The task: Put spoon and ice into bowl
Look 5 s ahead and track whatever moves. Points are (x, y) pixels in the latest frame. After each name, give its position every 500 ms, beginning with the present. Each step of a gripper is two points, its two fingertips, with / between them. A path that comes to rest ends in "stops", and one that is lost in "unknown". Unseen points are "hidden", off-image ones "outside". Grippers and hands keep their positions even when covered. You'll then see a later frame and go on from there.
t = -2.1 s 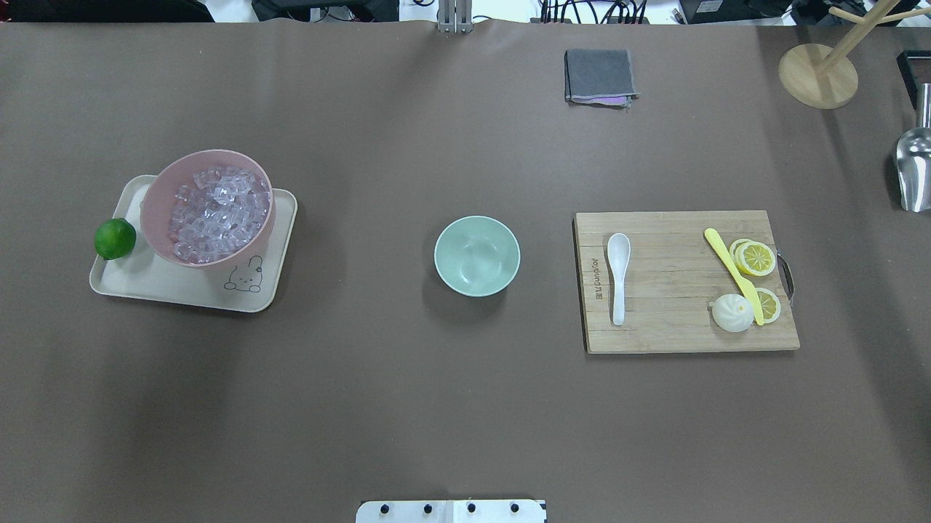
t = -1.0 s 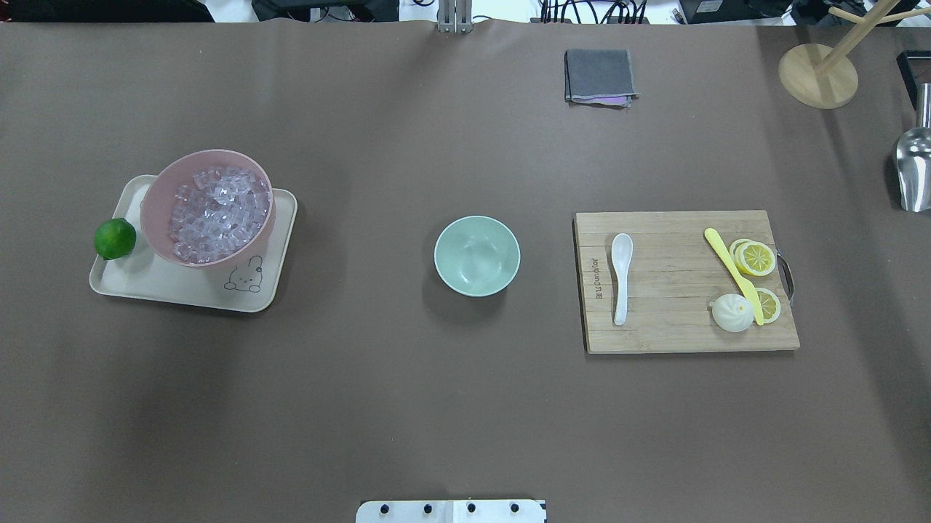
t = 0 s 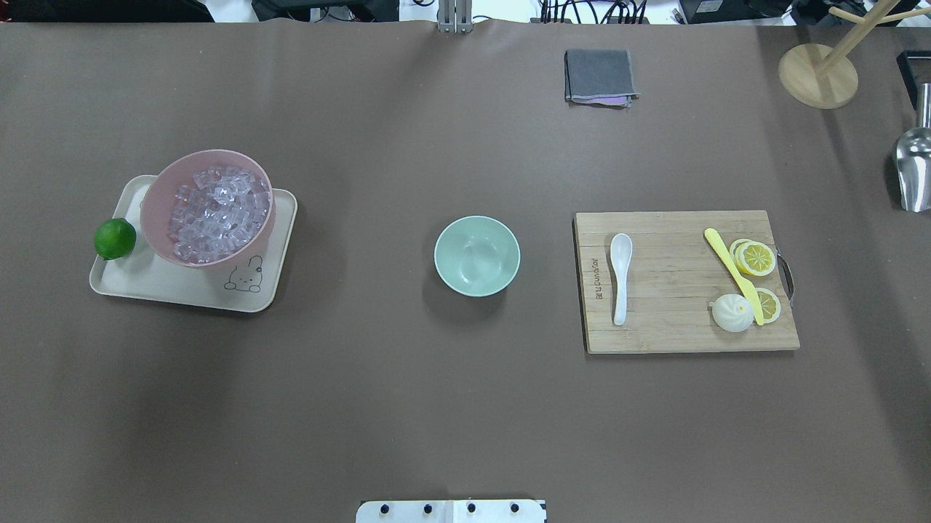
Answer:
robot's left gripper: outside outside outside outside outside outside outside/(36, 84) (122, 115)/(176, 119) (190, 152)/(239, 157) (209, 166)/(254, 172) (212, 172)/(253, 177)

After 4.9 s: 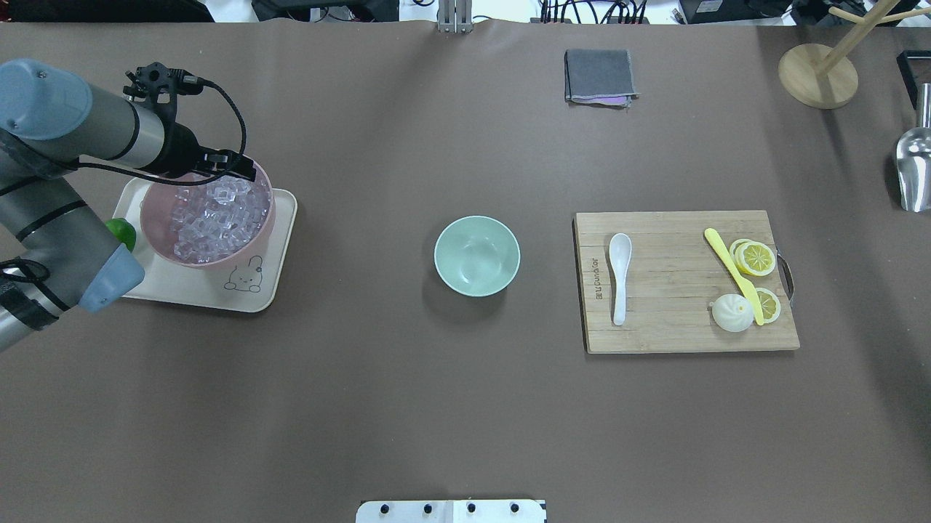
clear ice cube: (237, 192) (237, 192) (237, 192) (244, 176) (253, 154) (263, 133) (343, 159) (441, 206) (474, 234) (478, 252) (475, 269)
robot's left gripper: (212, 171)/(253, 176) (222, 179)/(254, 183) (229, 183)/(257, 187) (233, 182)/(257, 186) (217, 160)/(242, 162) (243, 129)/(268, 127) (344, 136)/(370, 129) (431, 210)/(458, 204) (462, 231)/(488, 226) (463, 239)/(490, 233) (447, 216)/(501, 207)
robot's right gripper: outside outside outside outside outside outside (828, 165)/(887, 172) (708, 199)/(765, 205) (646, 238)/(702, 242) (621, 259)/(677, 261) (609, 266)/(664, 268)

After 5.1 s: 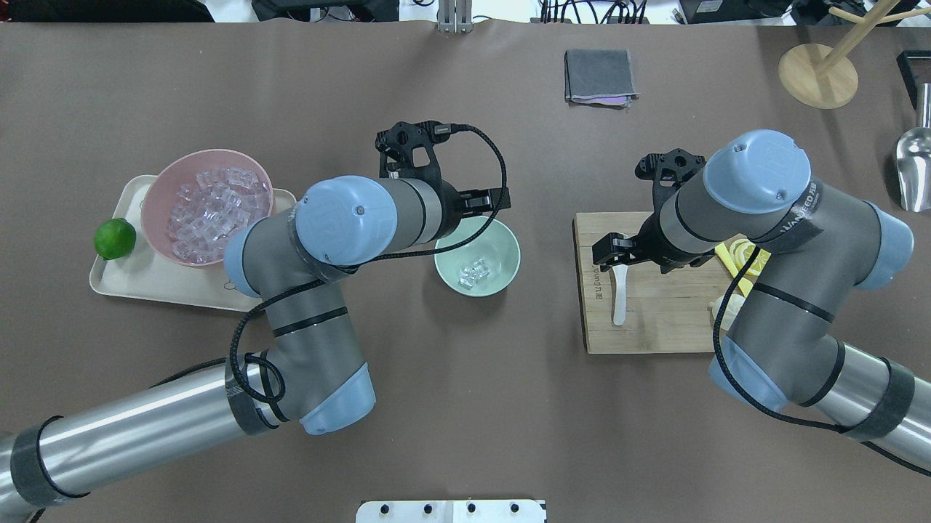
white spoon: (620, 275) (620, 275) (620, 275) (620, 275) (616, 273) (592, 251) (534, 238) (496, 249) (476, 268) stops
robot's left gripper: (442, 206)/(496, 198) (381, 136)/(440, 128) (355, 109)/(415, 101) (351, 104)/(410, 95) (347, 105)/(406, 97) (263, 66)/(321, 62) (42, 18)/(106, 24) outside/(59, 24) outside/(56, 33) outside/(46, 53) outside/(29, 88)
robot's right gripper: (606, 266)/(661, 267) (597, 270)/(649, 270) (599, 279)/(643, 279) (605, 287)/(638, 286) (612, 290)/(622, 290) (593, 265)/(602, 265) (531, 256)/(542, 256) (492, 268)/(502, 268) (477, 279)/(490, 278) (483, 245)/(536, 239) (620, 186)/(678, 169)

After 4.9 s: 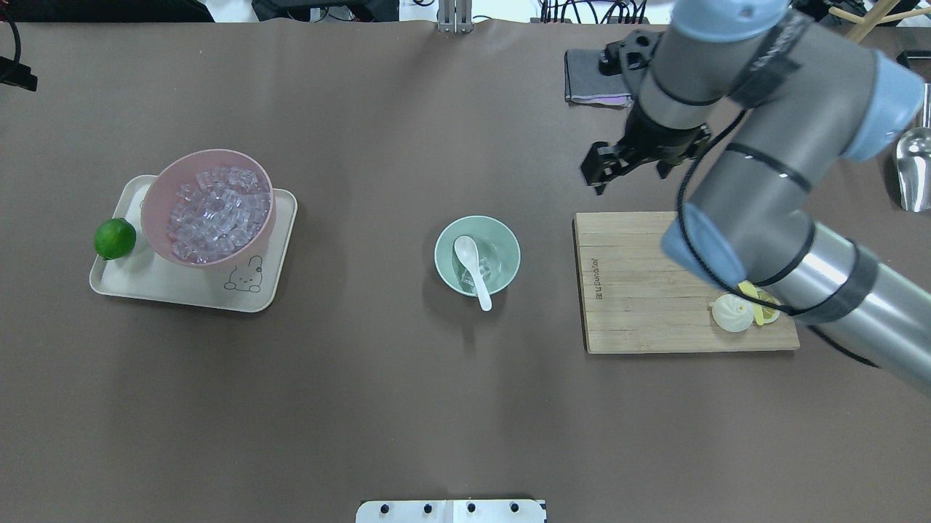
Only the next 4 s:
robot's left gripper: outside/(31, 83) outside outside outside outside outside outside outside outside
robot's right gripper: (593, 192)/(652, 177) (790, 175)/(842, 148) (911, 187)/outside outside outside stops

